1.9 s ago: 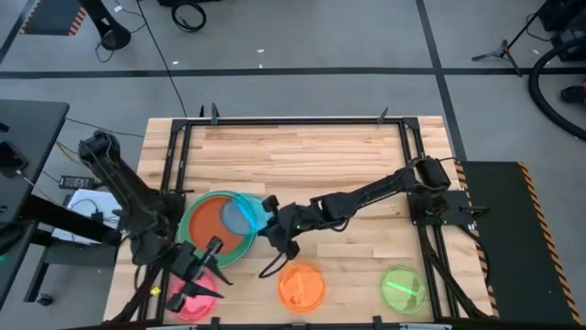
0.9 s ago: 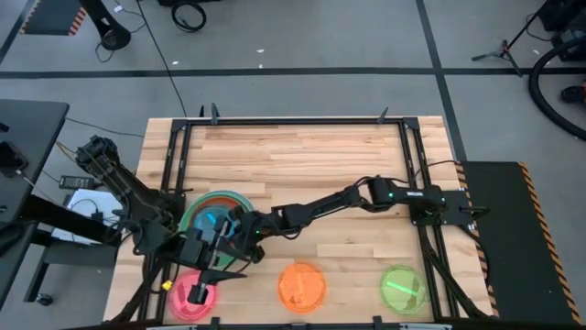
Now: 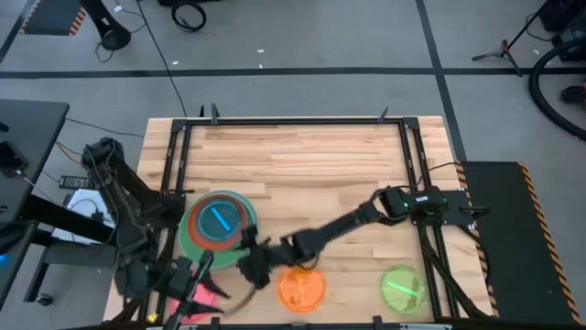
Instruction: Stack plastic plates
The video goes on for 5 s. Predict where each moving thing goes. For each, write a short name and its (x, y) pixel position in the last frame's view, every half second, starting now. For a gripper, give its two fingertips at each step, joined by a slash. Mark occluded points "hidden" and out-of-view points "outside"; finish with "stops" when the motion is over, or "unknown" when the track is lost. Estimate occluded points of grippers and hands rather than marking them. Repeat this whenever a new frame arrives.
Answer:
translucent pink plate: (192, 295) (192, 295) (192, 295) (192, 295) (192, 295) (192, 295) (193, 295) (197, 299) (208, 301) (220, 277) (215, 243)
robot's left gripper: (229, 300)/(223, 313) outside (205, 324)/outside (213, 308)/(224, 322) (210, 294)/(222, 304) (201, 301)/(210, 307) (202, 304)/(208, 310) (206, 317)/(207, 317) outside (223, 301)/(223, 301) (214, 253)/(214, 253)
robot's right gripper: (235, 265)/(232, 250) (262, 299)/(263, 282) (281, 319)/(285, 300) outside/(291, 314) outside outside/(305, 327) outside/(301, 323) outside/(308, 317) outside/(309, 313) (304, 320)/(305, 299) (310, 323)/(310, 303)

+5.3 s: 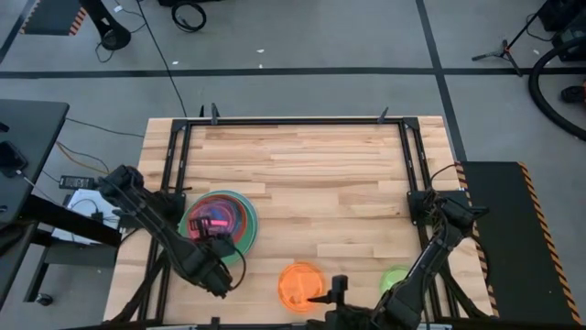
translucent orange plate: (302, 287) (302, 287) (302, 287) (302, 287) (302, 287) (302, 286) (302, 283) (301, 280) (301, 275) (301, 261) (299, 256)
robot's left gripper: (212, 243)/(212, 243) (215, 236)/(215, 236) (219, 239)/(219, 240) (217, 241)/(217, 243) (211, 242)/(214, 253) (223, 233)/(224, 246) (243, 228)/(242, 241) (253, 243)/(252, 256) (263, 250)/(262, 266) (283, 257)/(279, 274) (290, 252)/(286, 265)
robot's right gripper: (308, 321)/(309, 301) (305, 318)/(305, 298) (303, 316)/(304, 296) (311, 322)/(306, 305) (316, 314)/(311, 300) (321, 310)/(316, 296) (322, 303)/(317, 291) (321, 300)/(318, 295) (317, 291)/(317, 291) (315, 281)/(315, 281) (313, 277)/(313, 277)

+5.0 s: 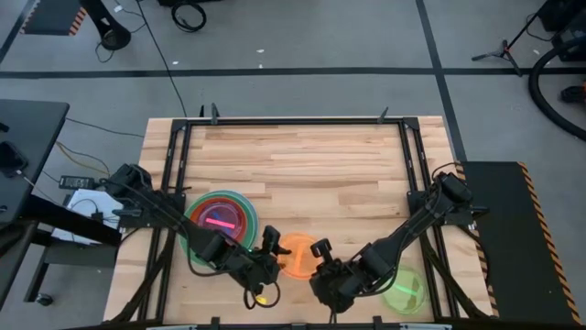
translucent orange plate: (299, 256) (291, 243) (265, 226) (229, 220) (220, 219) stops
robot's left gripper: (290, 252)/(286, 265) (281, 251)/(281, 252) (256, 232)/(256, 233) (223, 231)/(223, 231) (212, 229)/(212, 230) (211, 228)/(212, 234) (208, 236)/(210, 251) (220, 233)/(223, 249) (241, 233)/(240, 249) (247, 231)/(243, 248) (244, 235)/(240, 251)
robot's right gripper: (313, 277)/(313, 277) (308, 267)/(307, 264) (319, 277)/(318, 256) (335, 274)/(337, 253) (345, 283)/(346, 262) (338, 274)/(340, 254) (335, 276)/(338, 257) (336, 286)/(341, 268) (344, 298)/(353, 285) (363, 307)/(375, 296) (381, 301)/(394, 291)

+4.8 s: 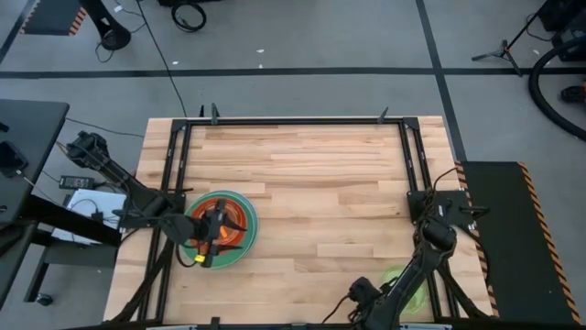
translucent green plate: (403, 290) (403, 289) (394, 285) (351, 268) (314, 257) (294, 252) (288, 248) (276, 236) (233, 211) (220, 216) (219, 220)
robot's left gripper: (246, 232)/(242, 248) (244, 236)/(240, 252) (246, 231)/(242, 247) (243, 247)/(237, 264) (260, 255)/(254, 275) (276, 251)/(270, 268) (274, 258)/(274, 259) (271, 247)/(271, 247) (227, 225)/(227, 225) (216, 234)/(216, 235) (216, 236)/(216, 245)
robot's right gripper: (374, 305)/(387, 295) (383, 302)/(396, 294) (386, 301)/(391, 298) (369, 288)/(369, 287) (327, 280)/(327, 279) (308, 268)/(308, 268) (306, 267)/(306, 266) (304, 264)/(301, 255) (328, 262)/(324, 246) (325, 255)/(322, 240) (325, 256)/(323, 240)

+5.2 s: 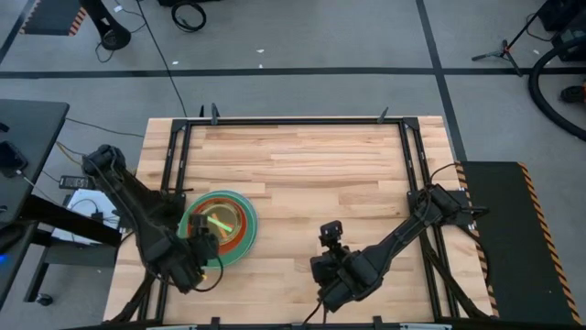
robot's left gripper: (215, 237)/(214, 250) (214, 208)/(214, 220) (240, 193)/(239, 204) (236, 166)/(237, 176) (226, 175)/(226, 175) (229, 182)/(229, 182) (229, 195)/(229, 196) stops
robot's right gripper: (324, 253)/(321, 238) (311, 238)/(310, 224) (295, 186)/(296, 177) (335, 165)/(335, 164) (357, 182)/(357, 182) (355, 183)/(355, 181) (355, 183)/(355, 181) (355, 183)/(355, 181) (355, 183)/(355, 181) (355, 188)/(355, 185) (364, 190)/(364, 189)

